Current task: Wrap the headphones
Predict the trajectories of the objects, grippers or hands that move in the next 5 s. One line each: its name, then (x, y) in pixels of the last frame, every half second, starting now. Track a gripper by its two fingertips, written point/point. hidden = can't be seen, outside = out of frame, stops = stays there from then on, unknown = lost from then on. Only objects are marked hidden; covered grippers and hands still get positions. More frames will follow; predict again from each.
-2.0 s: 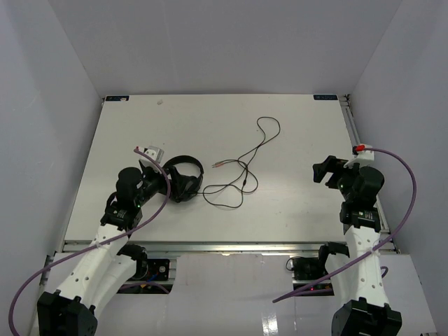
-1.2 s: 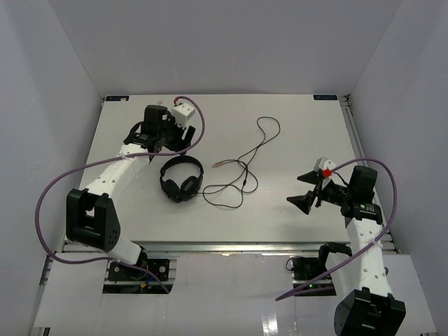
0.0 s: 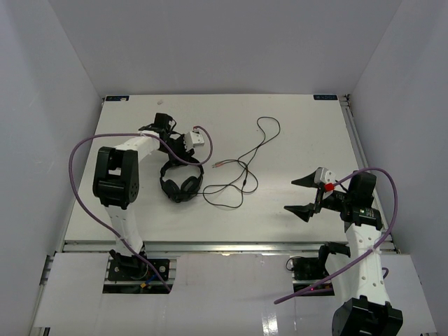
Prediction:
black headphones: (181, 180) (190, 182) (194, 186) (198, 176) (199, 175) (196, 172) (195, 170) (190, 178) (195, 181) (199, 183) (204, 183)
robot's left gripper: (187, 157)/(189, 164) (190, 163)/(190, 163) (181, 170)/(181, 171) (178, 168)/(179, 168) (171, 164)/(180, 166) (171, 165)/(175, 166) (172, 166)/(174, 167) (164, 182)/(165, 181) (171, 181)/(173, 181) (176, 182)/(177, 182) (184, 183)/(185, 183)
robot's right gripper: (284, 205)/(291, 182) (284, 205)/(291, 182) (284, 204)/(292, 182) (284, 205)/(292, 182) (284, 204)/(293, 182) (285, 204)/(293, 182) (285, 205)/(293, 183) (274, 198)/(278, 173) (247, 192)/(253, 171) (248, 190)/(253, 167) (240, 188)/(242, 165)

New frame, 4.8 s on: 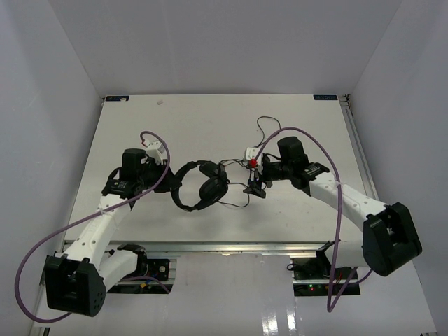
black headphones: (202, 185) (207, 181) (208, 172) (207, 164) (206, 153) (201, 137) (196, 123) (194, 118) (192, 116) stops
thin black headphone cable: (249, 169) (248, 170) (246, 174) (242, 177) (242, 178) (240, 178) (237, 178) stops
robot's left gripper: (180, 183)/(181, 183) (188, 177)/(190, 177) (190, 162)/(192, 163) (190, 160)/(191, 160) (190, 149)/(191, 149) (186, 134)/(187, 134) (181, 127)/(182, 126) (178, 122)/(179, 122) stops
robot's right gripper: (243, 190)/(245, 168) (238, 183)/(241, 160) (238, 174)/(236, 149) (244, 178)/(245, 152) (228, 176)/(228, 155) (226, 175)/(226, 162) (228, 178)/(227, 173) (229, 177)/(229, 174) (236, 176)/(239, 156) (236, 192)/(237, 176) (232, 191)/(232, 187)

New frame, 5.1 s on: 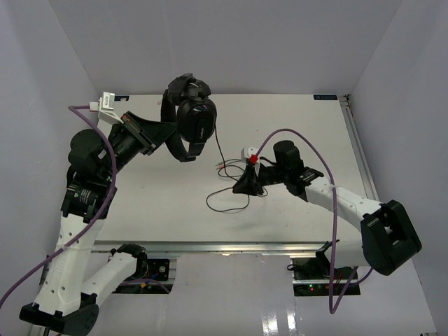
black headphones: (190, 116) (187, 100) (204, 109) (222, 139) (230, 161) (240, 180) (245, 191) (246, 197) (250, 188) (256, 164) (256, 136)
thin black headphone cable: (234, 179) (231, 177) (232, 177) (236, 179) (238, 182) (237, 183) (237, 184) (237, 186) (237, 185) (238, 179) (241, 172)
robot's left gripper: (176, 124)/(177, 123) (164, 116)/(165, 115) (176, 126)/(177, 125) (194, 148)/(196, 147) (201, 161)/(203, 161) (212, 170)/(214, 170) (221, 177)/(223, 178) (224, 186)/(225, 187) (224, 177)/(226, 178) (227, 152)/(229, 153) (222, 122)/(224, 122)
robot's right gripper: (232, 191)/(232, 188) (228, 190)/(228, 190) (246, 168)/(246, 168) (254, 154)/(254, 154) (263, 146)/(263, 146) (257, 150)/(258, 150) (253, 163)/(253, 163) (247, 166)/(247, 166) (244, 177)/(244, 174) (237, 182)/(235, 175) (235, 186)/(233, 178)

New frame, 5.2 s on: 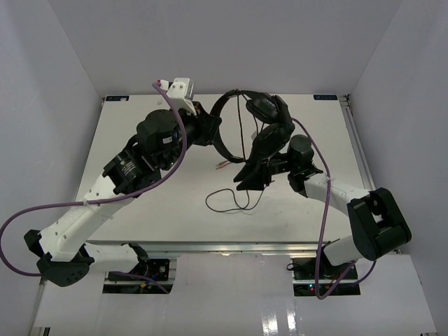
black headphones: (255, 126) (242, 116) (234, 110) (229, 99) (224, 86) (217, 97) (209, 134) (222, 173) (236, 193) (239, 201) (245, 199)
thin black headphone cable: (242, 170) (238, 166) (236, 163) (234, 159) (233, 154) (232, 157) (233, 169) (236, 180) (239, 186) stops
robot's left gripper: (218, 118)/(220, 118) (204, 110)/(206, 110) (195, 107)/(197, 107) (185, 99)/(188, 98) (181, 93)/(184, 92) (160, 95)/(162, 94) (174, 134)/(176, 134) (199, 164)/(200, 165) (211, 173)/(213, 174) (218, 179)/(220, 180) (226, 176)/(227, 177)
robot's right gripper: (236, 187)/(233, 180) (237, 190)/(233, 180) (237, 191)/(234, 182) (238, 191)/(236, 186) (237, 190)/(237, 190) (244, 181)/(244, 181) (253, 155)/(253, 154) (255, 148)/(255, 147) (255, 152)/(256, 151) (248, 157)/(248, 155) (244, 166)/(244, 162)

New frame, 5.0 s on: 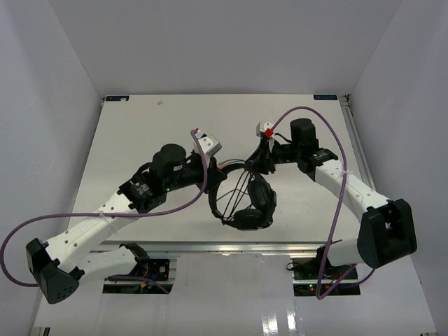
black headphones: (245, 198) (252, 177) (265, 139) (267, 126) (265, 119) (264, 114) (264, 108) (255, 98) (231, 92) (223, 107) (221, 132)
thin black headphone cable: (238, 190) (240, 181) (244, 160) (246, 150) (245, 144) (245, 141) (244, 138) (239, 133) (231, 132) (230, 141) (231, 152)
robot's left gripper: (226, 174)/(227, 176) (229, 156)/(230, 158) (236, 122)/(237, 123) (237, 112)/(239, 112) (231, 107)/(233, 108) (230, 103)/(232, 104) (230, 99)/(232, 100) (219, 93)/(221, 93) (188, 92)/(190, 92) (179, 101)/(181, 100) (187, 138)/(189, 138)
robot's right gripper: (243, 168)/(244, 163) (245, 189)/(244, 175) (243, 192)/(241, 178) (237, 180)/(236, 167) (240, 184)/(242, 170) (229, 172)/(232, 159) (220, 166)/(221, 155) (212, 174)/(212, 174) (227, 186)/(227, 185) (236, 179)/(236, 178) (253, 156)/(253, 156)

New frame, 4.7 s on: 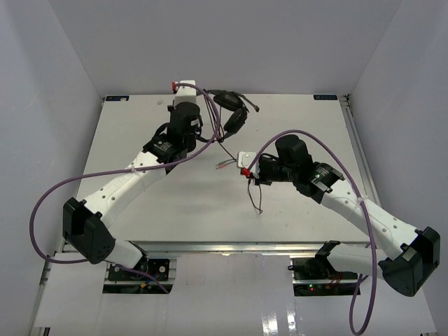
black headphones: (221, 114) (220, 144) (226, 168) (234, 185) (239, 188) (248, 163) (252, 124) (245, 105) (233, 110) (224, 124) (229, 159)
thin black headphone cable: (230, 146) (231, 156) (235, 169) (239, 179) (238, 179) (242, 161) (242, 137) (240, 125) (234, 131) (231, 142) (237, 165)
robot's left gripper: (183, 113)/(185, 113) (190, 145)/(192, 146) (196, 158)/(198, 158) (210, 166)/(211, 167) (217, 173)/(219, 174) (224, 146)/(225, 147) (220, 110)/(222, 110) (209, 99)/(211, 99) (191, 95)/(193, 94) (190, 122)/(192, 122) (204, 150)/(206, 151)
robot's right gripper: (242, 173)/(242, 173) (257, 153)/(257, 152) (257, 150)/(257, 149) (249, 156)/(250, 155) (243, 158)/(244, 156) (236, 174)/(236, 166) (235, 177)/(234, 170) (234, 182)/(233, 178) (235, 183)/(235, 183) (243, 171)/(243, 170) (258, 160)/(258, 159)

